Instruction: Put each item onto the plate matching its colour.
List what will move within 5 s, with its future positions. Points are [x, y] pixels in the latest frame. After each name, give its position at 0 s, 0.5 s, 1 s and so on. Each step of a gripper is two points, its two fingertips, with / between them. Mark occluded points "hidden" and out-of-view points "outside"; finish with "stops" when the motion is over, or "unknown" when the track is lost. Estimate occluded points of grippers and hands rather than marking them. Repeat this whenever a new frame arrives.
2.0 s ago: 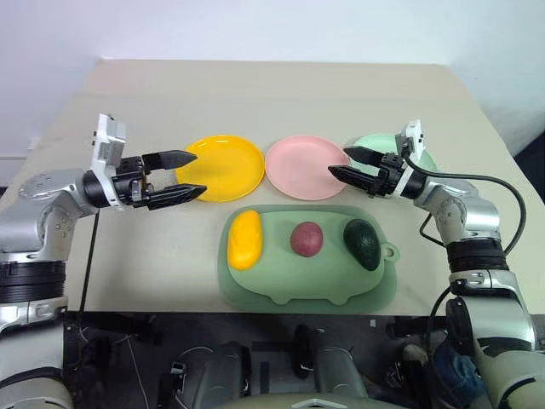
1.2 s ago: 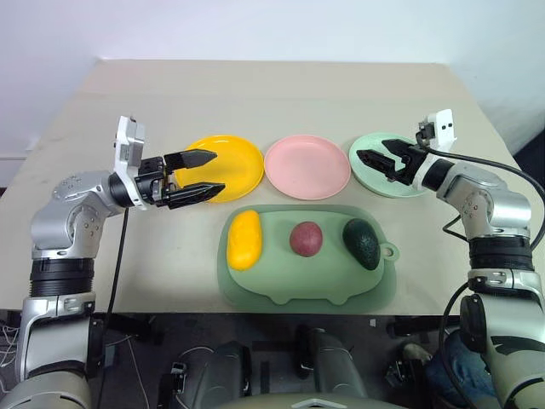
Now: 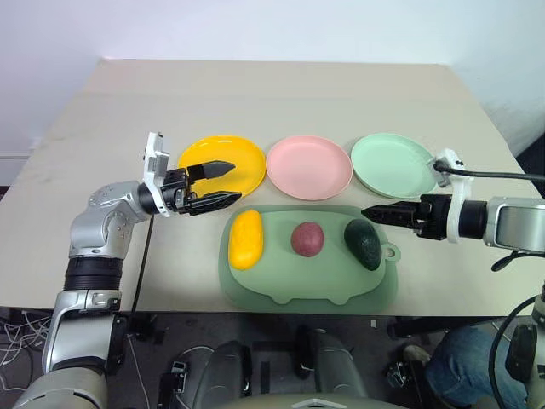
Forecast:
dark green avocado: [362, 244] [360, 246] [358, 244] [366, 206] [380, 146] [373, 159] [368, 161] stops
reddish-purple passion fruit: [307, 239] [307, 239] [307, 239] [307, 239] [307, 239] [307, 239] [307, 239] [307, 239] [307, 239] [307, 240] [309, 223]
left gripper: [236, 165]/[242, 194] [234, 165]/[241, 194] [232, 164]/[239, 193] [230, 165]/[238, 194] [229, 165]/[237, 194] [221, 168]/[230, 197] stops
right gripper: [368, 210]/[361, 212] [352, 236]/[342, 240] [351, 238]/[339, 245] [362, 200]/[348, 206] [380, 141]/[362, 146] [384, 152]/[360, 158] [366, 135]/[351, 136] [320, 190]/[306, 209] [308, 204]/[295, 231] [306, 215]/[295, 247] [309, 206]/[297, 236]

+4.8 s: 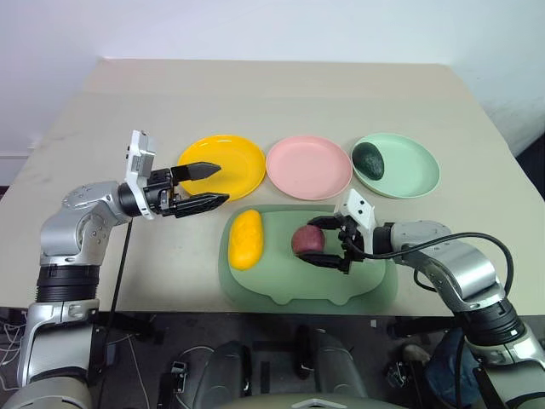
reddish-purple passion fruit: [307, 241] [312, 195] [318, 162] [310, 168] [302, 175] [298, 178] [295, 177] stops
yellow mango: [245, 240] [245, 240] [245, 240] [245, 240] [245, 240] [245, 240] [245, 240] [249, 241] [250, 237] [244, 213] [224, 181]
left gripper: [221, 168]/[230, 196] [221, 166]/[229, 196] [220, 165]/[228, 195] [223, 168]/[233, 191] [227, 171]/[238, 187] [213, 189]/[232, 204] [234, 227]/[248, 233] [241, 245]/[252, 251] [246, 239]/[258, 246] [241, 214]/[253, 225] [219, 185]/[236, 193]
right gripper: [307, 223]/[297, 256] [314, 180]/[298, 205] [322, 151]/[300, 167] [325, 141]/[303, 152] [328, 131]/[306, 137] [330, 127]/[308, 130] [324, 135]/[302, 140] [324, 130]/[301, 137] stops

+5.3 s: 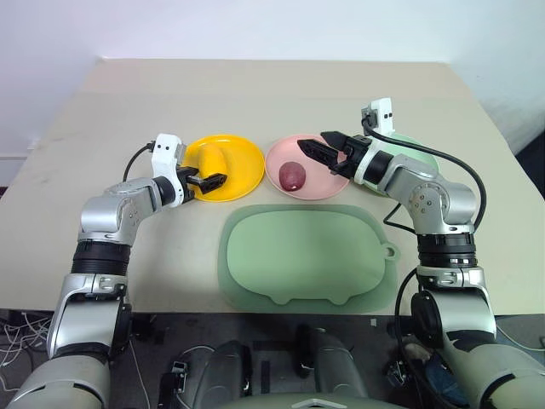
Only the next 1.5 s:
left gripper: [204, 170]/[227, 176] [186, 140]/[209, 155] [215, 157]/[225, 186] [227, 183]/[223, 222]
right gripper: [320, 133]/[297, 141] [322, 133]/[299, 141] [315, 158]/[298, 171] [333, 171]/[324, 191]

